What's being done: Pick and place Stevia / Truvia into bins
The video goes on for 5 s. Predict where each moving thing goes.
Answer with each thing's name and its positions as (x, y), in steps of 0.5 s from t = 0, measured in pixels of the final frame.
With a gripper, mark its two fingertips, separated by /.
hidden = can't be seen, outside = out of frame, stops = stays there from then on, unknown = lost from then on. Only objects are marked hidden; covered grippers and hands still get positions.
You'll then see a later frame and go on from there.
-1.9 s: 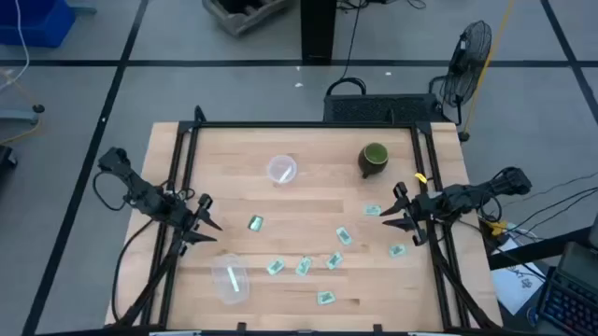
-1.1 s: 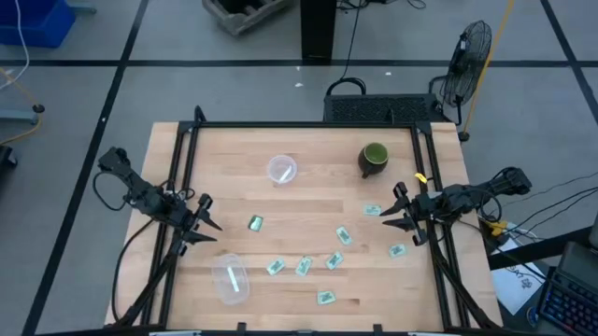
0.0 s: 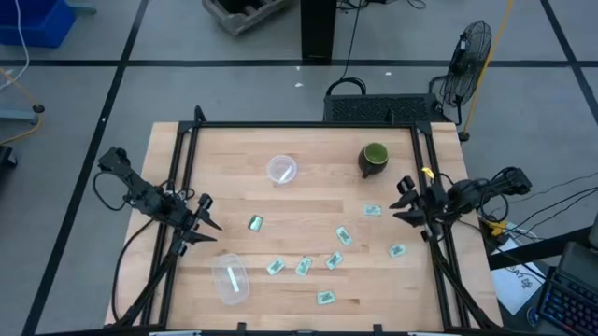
robot's right gripper: (396, 212)/(393, 206) (389, 206)/(386, 201) (366, 246)/(364, 240) (388, 260)/(387, 253) (392, 257)/(393, 251) (394, 254)/(396, 248) (393, 253)/(393, 252) (371, 255)/(371, 255) (330, 238)/(330, 238) (309, 207)/(309, 207) (298, 180)/(298, 180)

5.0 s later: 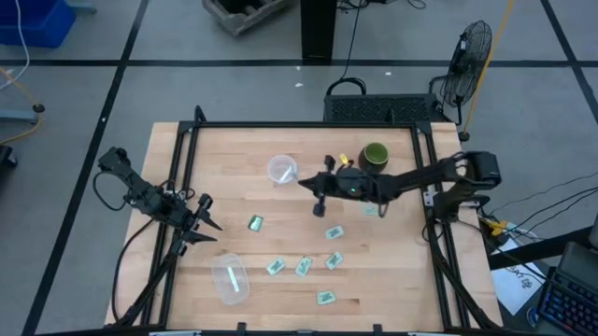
robot's right gripper: (298, 180)/(298, 180) (289, 163)/(289, 163) (288, 170)/(288, 169) (286, 193)/(286, 185) (319, 231)/(318, 224) (359, 218)/(360, 211) (367, 213)/(369, 207) (367, 211)/(368, 209) (357, 212)/(357, 212) (342, 219)/(342, 219) (335, 214)/(335, 214)

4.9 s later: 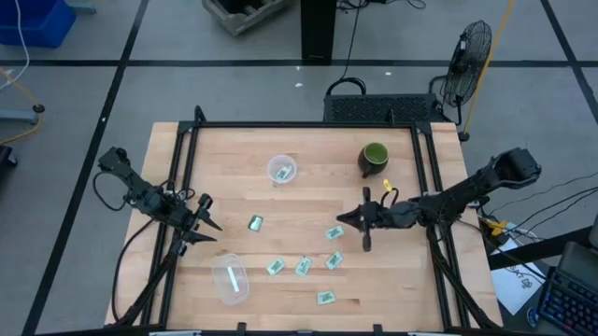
robot's right gripper: (337, 217)/(337, 217) (327, 205)/(327, 205) (306, 186)/(306, 186) (291, 171)/(291, 171) (280, 165)/(280, 165) (282, 165)/(282, 165) (281, 167)/(282, 165) (278, 180)/(278, 176) (283, 218)/(281, 214) (322, 233)/(321, 229) (339, 236)/(339, 232)

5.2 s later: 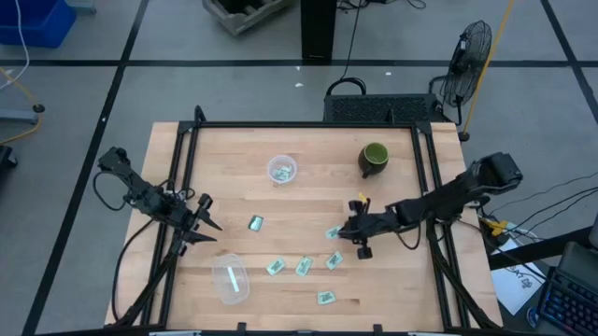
green sweetener packet: (335, 232) (333, 232) (331, 229) (329, 226) (328, 225) (324, 225) (324, 225) (306, 211) (288, 177) (281, 167) (282, 172)
robot's right gripper: (339, 236)/(338, 231) (340, 237)/(339, 228) (340, 235)/(339, 229) (331, 239)/(330, 232) (330, 237)/(329, 228) (328, 236)/(328, 229) (325, 232)/(325, 232) (307, 216)/(307, 215) (290, 183)/(290, 183) (281, 169)/(281, 169) (279, 174)/(281, 167)

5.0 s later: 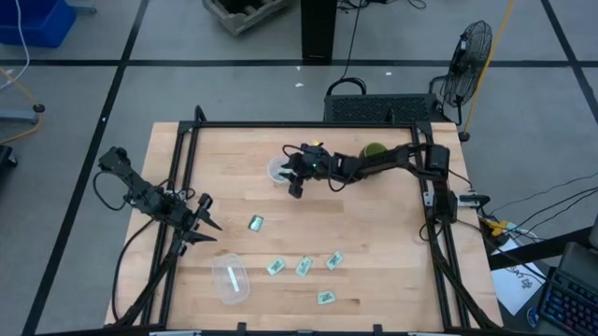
robot's left gripper: (221, 230)/(216, 240) (221, 230)/(216, 240) (221, 230)/(216, 240) (216, 223)/(211, 233) (230, 212)/(228, 221) (244, 207)/(243, 214) (257, 220)/(259, 229) (257, 226)/(258, 235) (257, 225)/(258, 234) (258, 225)/(259, 233) (263, 227)/(264, 231)
robot's right gripper: (279, 174)/(281, 167) (299, 221)/(297, 213) (350, 246)/(346, 238) (375, 235)/(371, 227) (377, 220)/(375, 212) (375, 215)/(374, 207) stops

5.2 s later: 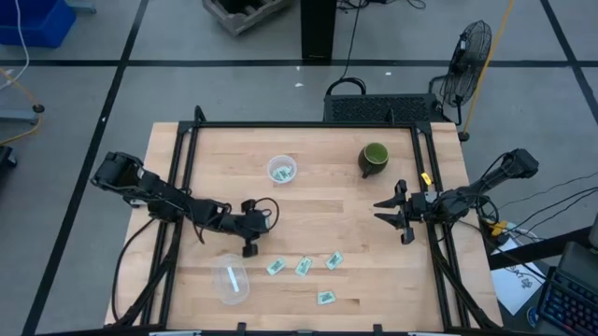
dark green and white sweetener packet: (263, 223) (263, 223) (264, 223) (267, 225) (269, 226) hidden hidden hidden (232, 277) stops
robot's left gripper: (268, 231)/(268, 232) (269, 232)/(269, 235) (266, 223)/(267, 235) (268, 224)/(269, 232) (270, 231)/(270, 233) (254, 265)/(253, 266) (229, 275)/(229, 275) (233, 273)/(233, 277) (251, 266)/(251, 271) (277, 257)/(276, 262) (284, 258)/(283, 273)

